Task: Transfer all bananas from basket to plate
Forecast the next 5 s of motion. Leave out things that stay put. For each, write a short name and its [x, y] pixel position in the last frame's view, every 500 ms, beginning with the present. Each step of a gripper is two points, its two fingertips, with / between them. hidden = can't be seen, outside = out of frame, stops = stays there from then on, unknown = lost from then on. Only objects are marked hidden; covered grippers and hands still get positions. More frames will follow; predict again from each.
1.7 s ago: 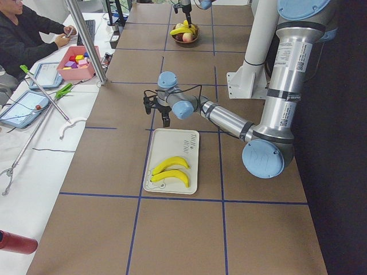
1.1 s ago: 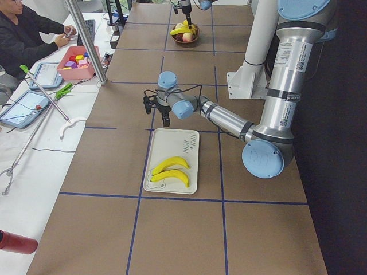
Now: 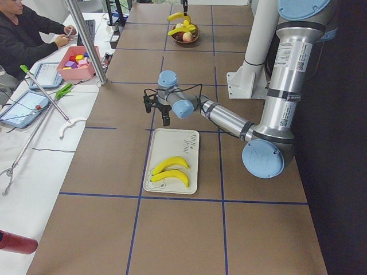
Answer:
yellow banana: [179, 17] [176, 24] [173, 31] [174, 41] [179, 51] [183, 53] [187, 56] [185, 57] [182, 59] [179, 61] [170, 101]
robot's left gripper: [165, 126]/[162, 112] [165, 123]/[162, 110] [165, 118]/[162, 104] [165, 102]/[162, 87] [169, 77]/[165, 61] [172, 64]/[168, 50] [177, 62]/[173, 47] [179, 60]/[176, 49] [178, 57]/[176, 51] [172, 66]/[170, 61] [159, 103]/[157, 98]
robot's right gripper: [186, 18]/[186, 16] [181, 9]/[180, 7] [176, 24]/[176, 23] [181, 41]/[180, 41] [189, 52]/[188, 52] [193, 55]/[193, 55] [194, 55]/[194, 56] [194, 55]/[193, 56] [194, 53]/[193, 54] [192, 48]/[191, 49] [184, 43]/[183, 40]

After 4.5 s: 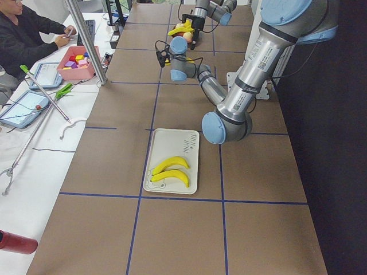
yellow banana: [179, 61] [169, 105] [170, 121] [172, 134] [174, 146] [175, 149] stops
robot's left gripper: [171, 68]/[169, 63] [159, 107]/[157, 102] [163, 142]/[162, 137] [165, 149]/[164, 144] [167, 153]/[164, 143] [170, 144]/[165, 131] [170, 133]/[165, 119] [169, 129]/[164, 115] stops
robot's right gripper: [191, 48]/[191, 49] [183, 42]/[183, 39] [179, 34]/[177, 28] [179, 33]/[177, 27] [179, 32]/[178, 27] [181, 27]/[180, 22] [184, 21]/[182, 17] [182, 23]/[180, 20] [183, 27]/[181, 24] [184, 30]/[182, 27] [184, 31]/[183, 27]

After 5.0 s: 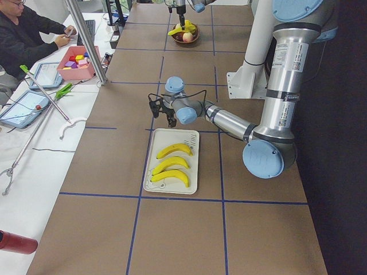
yellow banana: [179, 30] [179, 30] [179, 30] [177, 26] [174, 21] [173, 20] [177, 33] [180, 47] [184, 56] [186, 59] [189, 61]
robot's left gripper: [170, 126]/[164, 113] [170, 126]/[164, 113] [169, 126]/[164, 113] [169, 126]/[164, 113] [169, 125]/[164, 112] [169, 123]/[164, 109] [166, 107]/[161, 94] [176, 78]/[171, 63] [181, 64]/[177, 50] stops
robot's right gripper: [184, 31]/[182, 27] [184, 31]/[183, 28] [185, 32]/[183, 30] [183, 30]/[183, 28] [180, 15]/[180, 14] [177, 23]/[176, 22] [179, 46]/[179, 45] [187, 57]/[187, 57] [189, 59]/[189, 60] [192, 61]/[192, 61] [193, 62]/[193, 62]

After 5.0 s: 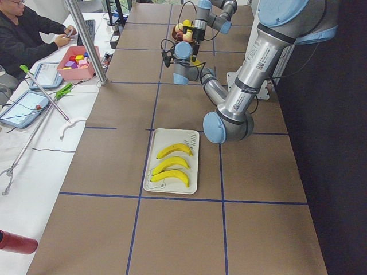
yellow banana: [189, 61] [188, 60] [188, 60] [180, 82] [171, 113] [168, 131] [173, 135] [177, 138] stops
robot's left gripper: [181, 64]/[177, 51] [182, 61]/[180, 53] [181, 60]/[180, 55] [172, 68]/[170, 63] [160, 106]/[159, 101] [160, 136]/[159, 132] [168, 133]/[167, 129] [172, 136]/[171, 128] [169, 131]/[169, 120] [155, 149]/[159, 134] [155, 196]/[159, 176]
robot's right gripper: [193, 62]/[193, 62] [193, 62]/[193, 62] [194, 60]/[193, 60] [192, 48]/[191, 49] [183, 32]/[183, 32] [181, 28]/[180, 25] [181, 28]/[179, 24] [179, 28]/[178, 24] [176, 21]/[174, 15] [176, 7]/[173, 3] outside

